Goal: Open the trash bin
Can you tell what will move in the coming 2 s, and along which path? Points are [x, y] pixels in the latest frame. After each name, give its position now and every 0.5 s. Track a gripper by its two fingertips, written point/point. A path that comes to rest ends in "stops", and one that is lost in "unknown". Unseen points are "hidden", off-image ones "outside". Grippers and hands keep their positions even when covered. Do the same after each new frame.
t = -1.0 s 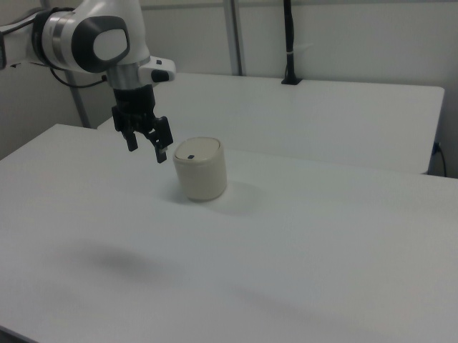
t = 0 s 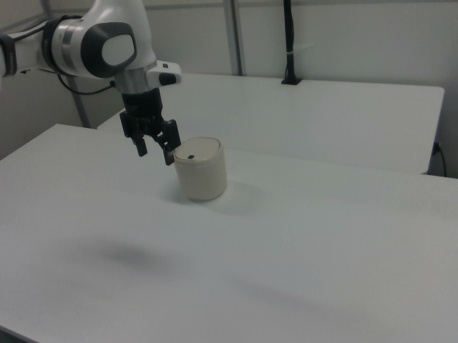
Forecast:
gripper: [171, 162]/[146, 155] [174, 145]/[173, 145] [195, 145]/[194, 145] [197, 150]/[197, 150] [183, 149]/[179, 148]

